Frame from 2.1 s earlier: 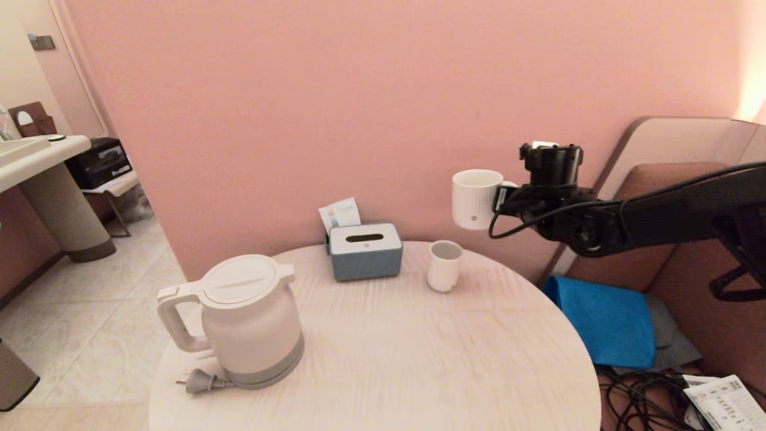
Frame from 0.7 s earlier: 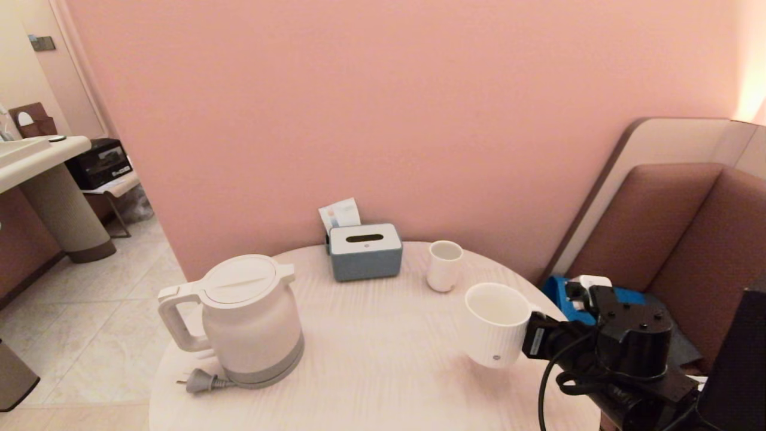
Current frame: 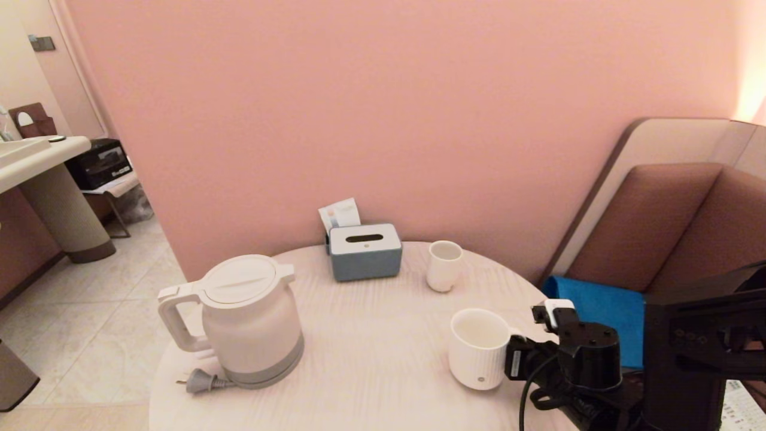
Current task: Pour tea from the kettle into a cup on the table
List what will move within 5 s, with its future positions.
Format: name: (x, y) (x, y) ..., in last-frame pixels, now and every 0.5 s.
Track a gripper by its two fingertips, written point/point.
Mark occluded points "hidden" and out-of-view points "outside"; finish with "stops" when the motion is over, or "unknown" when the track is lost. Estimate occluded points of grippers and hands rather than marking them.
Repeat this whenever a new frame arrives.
white ribbed mug: (481, 348) (479, 347) (475, 342) (467, 342) stops
robot's right gripper: (513, 331)/(517, 331) (511, 333)/(515, 333) (501, 335)/(526, 335) (494, 334)/(536, 333) (495, 339)/(545, 338) (510, 346)/(565, 345) (541, 346)/(604, 345) (663, 277)/(756, 293) outside outside outside

